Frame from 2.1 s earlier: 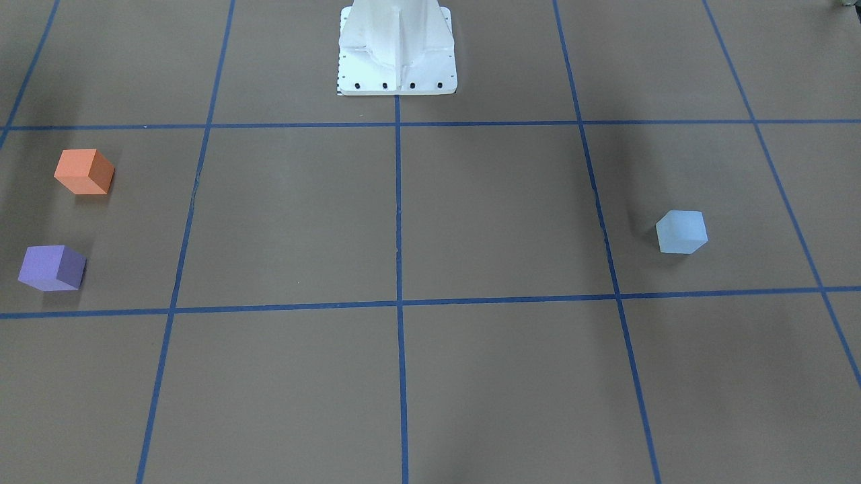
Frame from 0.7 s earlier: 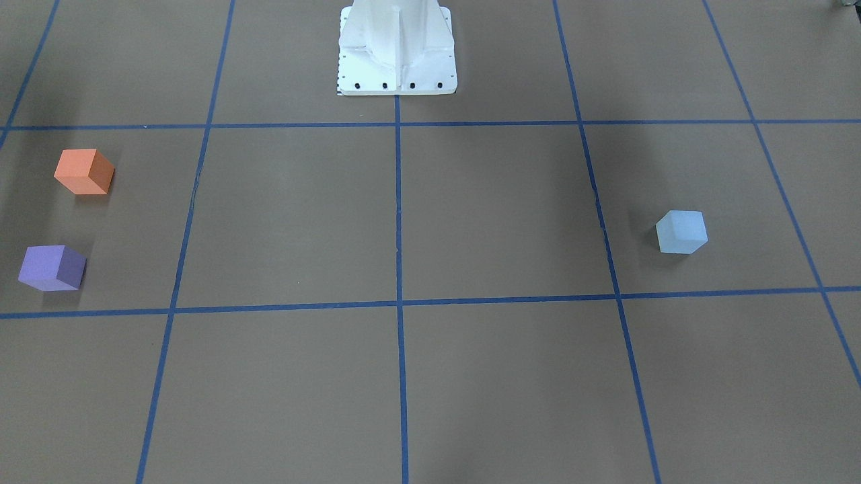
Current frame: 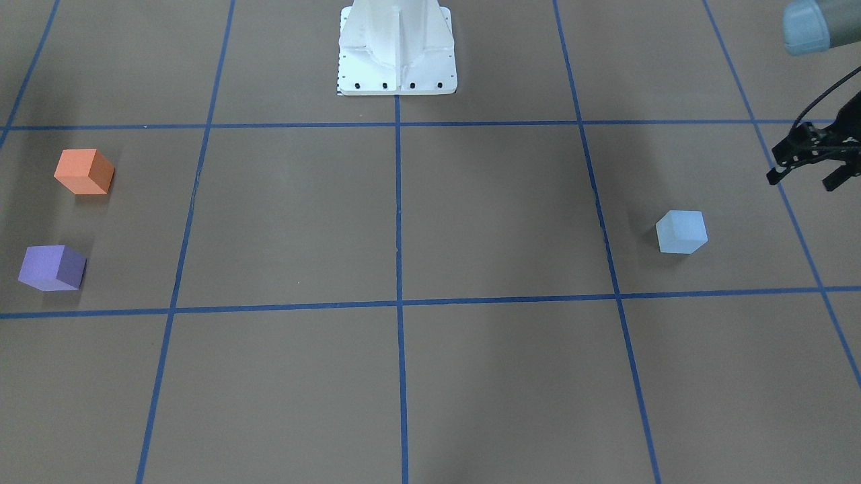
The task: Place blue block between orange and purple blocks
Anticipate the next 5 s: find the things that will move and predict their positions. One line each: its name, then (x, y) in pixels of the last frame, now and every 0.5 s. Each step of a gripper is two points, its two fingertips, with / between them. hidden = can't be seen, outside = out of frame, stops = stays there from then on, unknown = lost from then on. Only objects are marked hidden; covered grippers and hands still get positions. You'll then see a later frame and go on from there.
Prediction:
light blue block: (682, 231) (682, 231) (682, 231) (682, 231) (682, 231) (682, 231) (679, 230) (677, 229) (669, 225) (655, 218) (535, 231)
robot's left gripper: (820, 184)/(767, 178) (743, 195)/(695, 192) (721, 206)/(674, 204) (717, 216)/(671, 215) (714, 228)/(669, 226) (705, 230)/(660, 228) (702, 231)/(657, 229) (694, 236)/(658, 235) (677, 225)/(650, 223) (638, 219)/(608, 219) (529, 221)/(499, 225)

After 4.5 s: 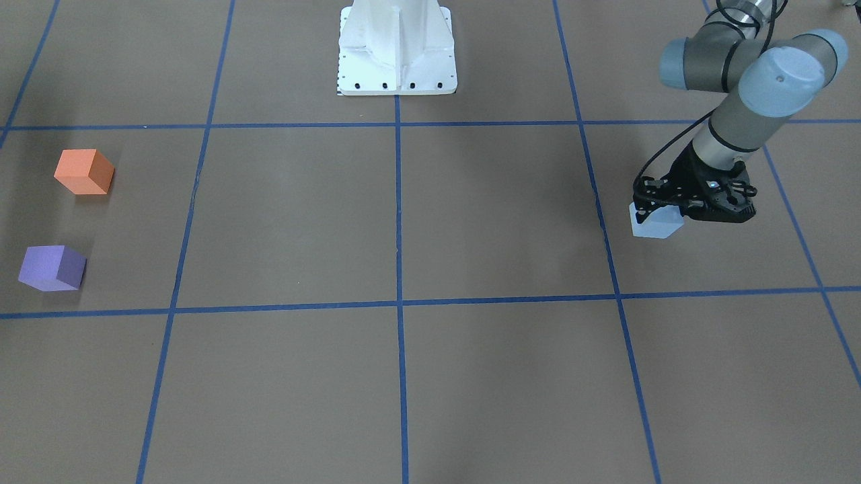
light blue block: (655, 218) (535, 231) (429, 244) (418, 249) (407, 253) (402, 253) stops
robot's left gripper: (638, 219)/(608, 219) (529, 221)/(499, 225) (442, 241)/(413, 246) (425, 252)/(397, 256) (419, 254)/(392, 256) (417, 254)/(386, 257) (426, 253)/(378, 257) (461, 254)/(410, 254) (572, 245)/(521, 241) (674, 225)/(620, 218) (743, 215)/(687, 206)
robot's right gripper: outside outside outside outside outside outside outside outside (54, 214)/outside (250, 204)/(184, 212) (368, 201)/(307, 208)

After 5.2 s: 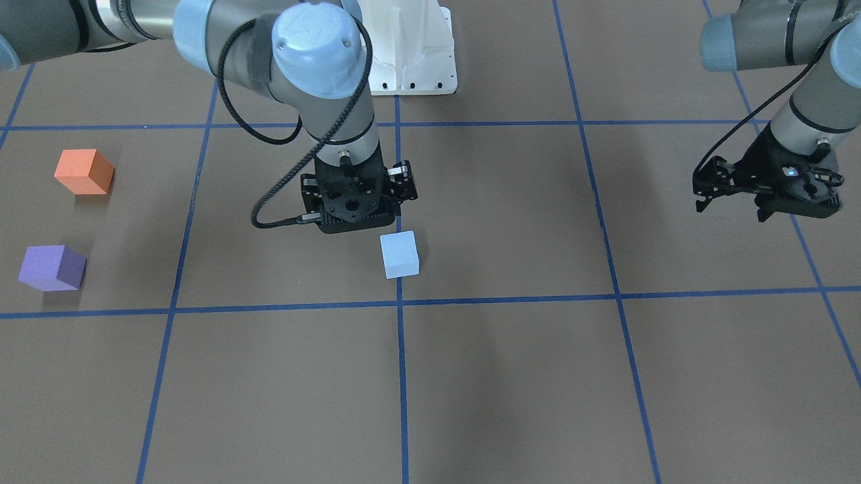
light blue block: (400, 254) (400, 254) (400, 254) (400, 254) (400, 254) (401, 249) (350, 243) (210, 235) (70, 227) (34, 219) (33, 211)
robot's left gripper: (751, 214)/(694, 205) (753, 214)/(696, 205) (753, 215)/(697, 206) (753, 215)/(697, 207) (753, 216)/(696, 207) (753, 216)/(697, 207) (780, 213)/(722, 203) outside/(809, 198) outside/(852, 202) stops
robot's right gripper: (396, 211)/(338, 219) (421, 233)/(369, 242) (420, 244)/(371, 253) (420, 252)/(373, 261) (422, 256)/(379, 265) (421, 254)/(392, 261) (361, 219)/(327, 224) (242, 217)/(204, 225) (101, 222)/(60, 230) (12, 216)/outside (31, 211)/outside

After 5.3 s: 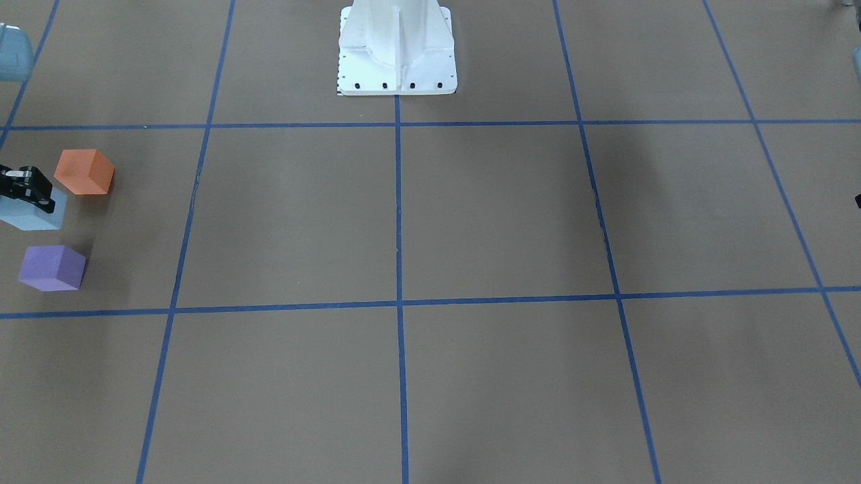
light blue block: (32, 207) (47, 208) (55, 212) (63, 215) (69, 218) stops
robot's left gripper: outside/(853, 201) outside/(853, 201) outside/(853, 202) outside/(853, 202) outside/(853, 201) outside/(853, 201) outside/(853, 202) outside/(853, 201) outside/(853, 201) outside outside
robot's right gripper: (53, 209)/(19, 212) (70, 212)/(36, 214) (79, 214)/(46, 216) (88, 222)/(56, 224) (90, 224)/(58, 226) (92, 224)/(59, 226) (97, 219)/(45, 223) (80, 201)/(24, 206) (12, 205)/outside outside outside

